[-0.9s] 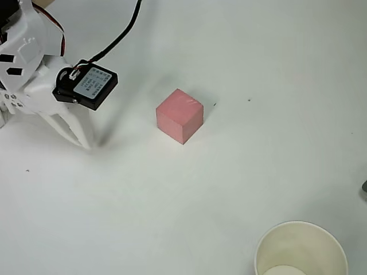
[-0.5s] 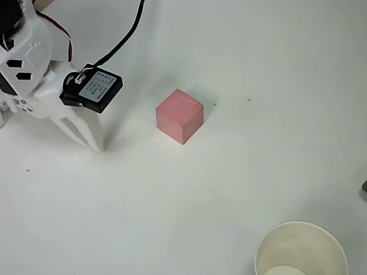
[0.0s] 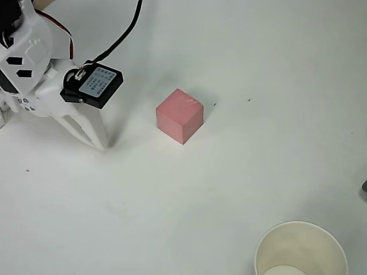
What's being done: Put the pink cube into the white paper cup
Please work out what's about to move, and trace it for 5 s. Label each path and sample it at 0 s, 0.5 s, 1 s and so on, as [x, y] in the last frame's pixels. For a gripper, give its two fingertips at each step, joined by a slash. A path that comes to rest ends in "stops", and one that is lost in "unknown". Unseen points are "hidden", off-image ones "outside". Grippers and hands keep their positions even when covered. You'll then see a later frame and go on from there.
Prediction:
pink cube: [180, 116] [180, 116] [180, 116] [180, 116] [180, 116] [180, 116] [180, 116] [185, 116] [195, 120] [201, 130] [222, 163]
white robot gripper: [101, 149]/[106, 150] [112, 125]/[119, 126] [151, 104]/[158, 106] [152, 83]/[171, 89] [135, 82]/[175, 93] [136, 91]/[189, 104] [144, 102]/[200, 116] [159, 107]/[204, 120] [173, 112]/[213, 121] [177, 122]/[221, 130] [198, 153]/[244, 165]

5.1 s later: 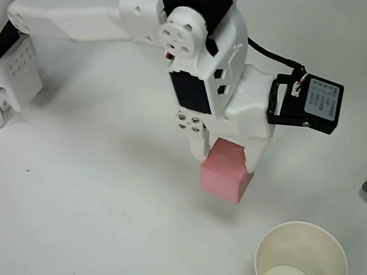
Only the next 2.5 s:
pink cube: [227, 170] [252, 174] [259, 199] [278, 215] [294, 229] [293, 237]
white robot gripper: [203, 160]/[250, 172] [223, 163]/[275, 171] [227, 191]/[282, 195] [246, 207]/[301, 209] [261, 225]/[320, 222] [261, 237]/[325, 230]

